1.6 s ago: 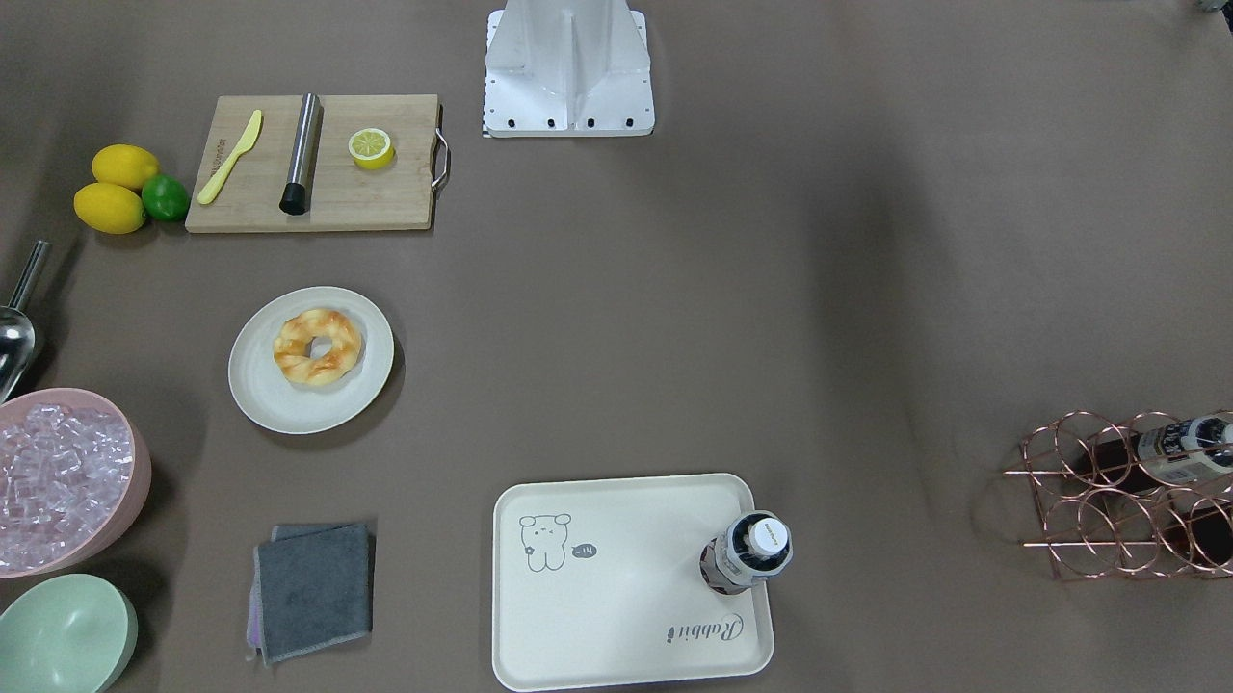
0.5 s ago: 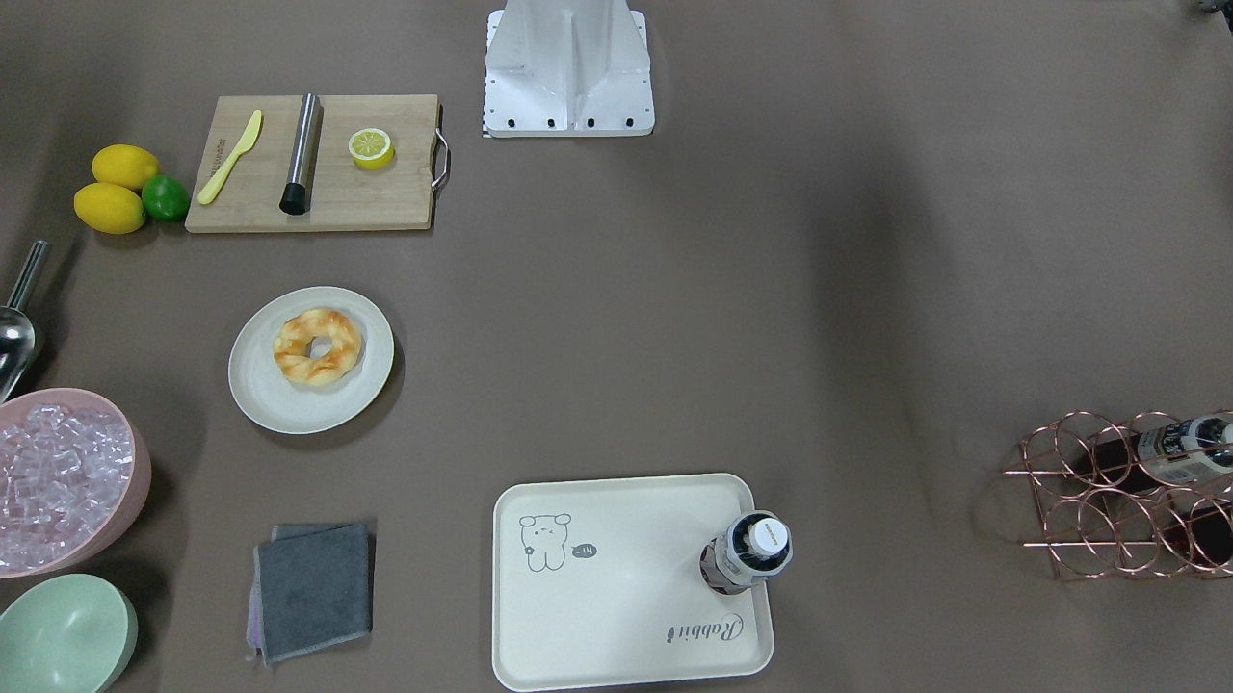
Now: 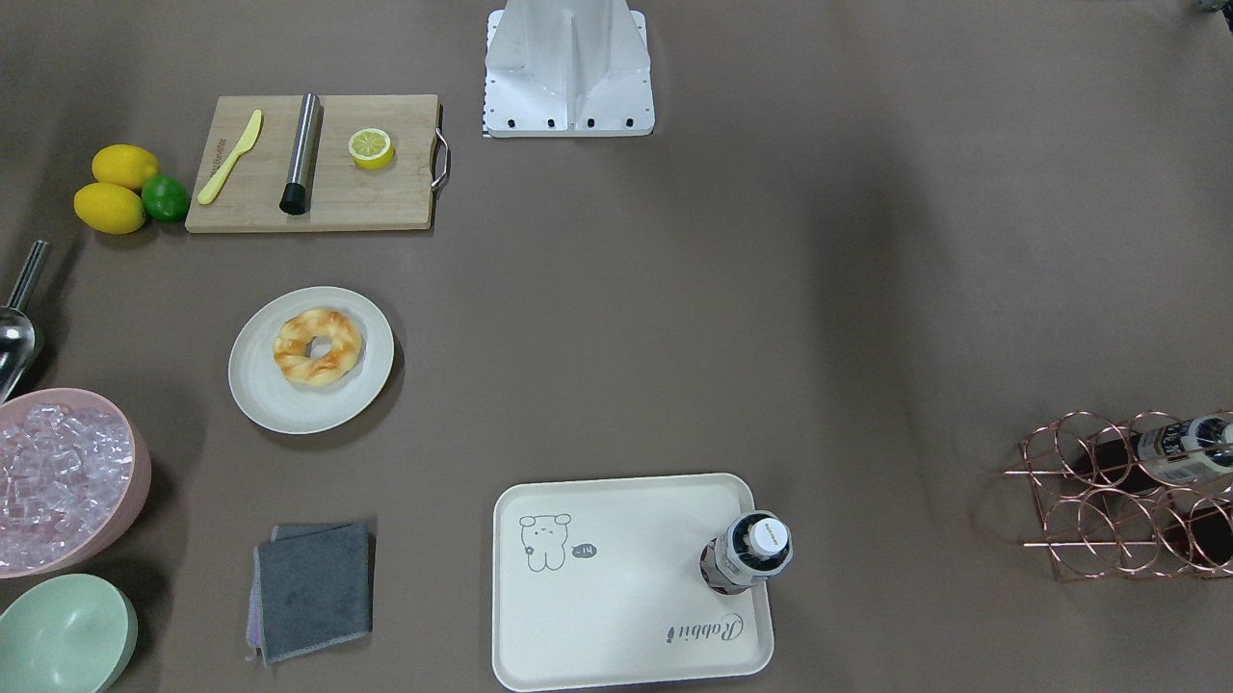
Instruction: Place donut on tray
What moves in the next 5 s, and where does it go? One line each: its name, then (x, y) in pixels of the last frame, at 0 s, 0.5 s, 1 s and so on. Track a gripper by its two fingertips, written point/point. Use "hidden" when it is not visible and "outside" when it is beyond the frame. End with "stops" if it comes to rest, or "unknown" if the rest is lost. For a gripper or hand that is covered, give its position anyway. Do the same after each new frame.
black robot gripper: outside outside outside outside (131, 295)/(139, 312) (212, 307)/(213, 327) (248, 318)/(246, 340) (253, 328)/(251, 349) (258, 337)/(256, 358) (254, 334)/(249, 355) (239, 329)/(239, 350)

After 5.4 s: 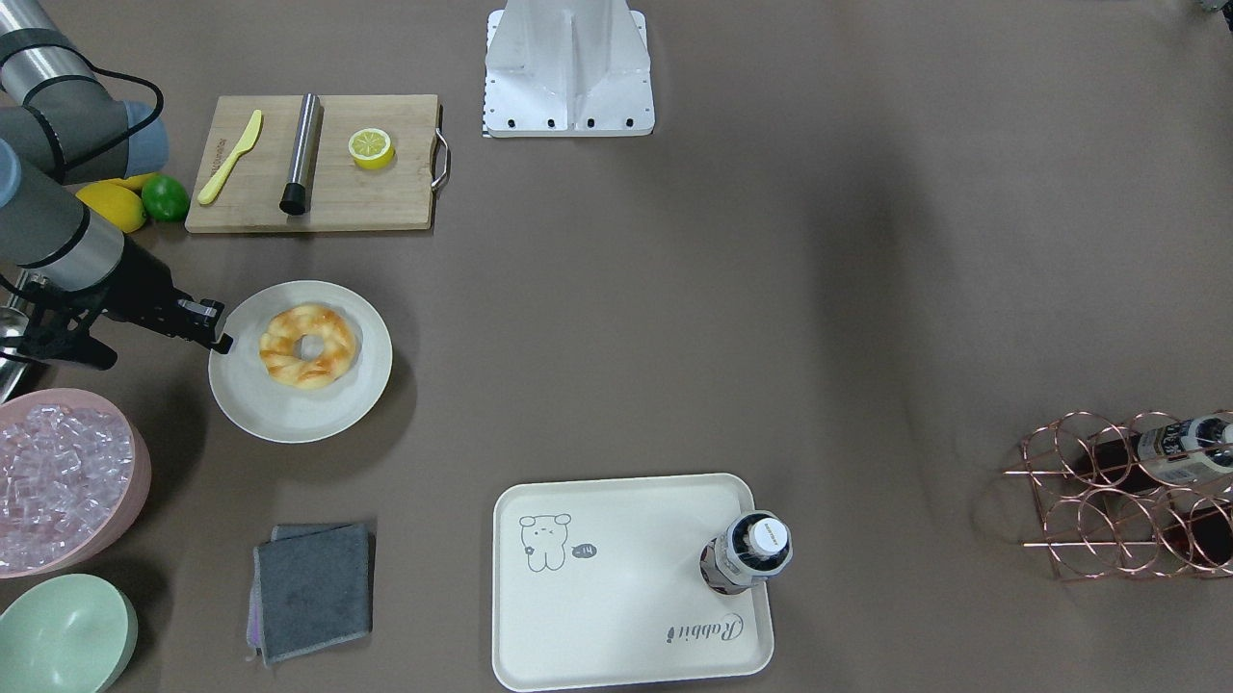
white round plate: (300, 362) (366, 427) (431, 493) (497, 553) (564, 563) (586, 575) (594, 581) (601, 579) stops
golden donut: (308, 345) (373, 408) (438, 471) (502, 530) (566, 542) (588, 554) (596, 559) (602, 558) stops
black robot gripper: (222, 323)/(229, 345) (290, 391)/(294, 409) (358, 459)/(359, 474) (426, 522)/(424, 534) (503, 528)/(498, 541) (532, 533)/(523, 548) (540, 536)/(529, 555) (541, 539)/(532, 560) (489, 509)/(483, 532) (318, 403)/(318, 428) outside

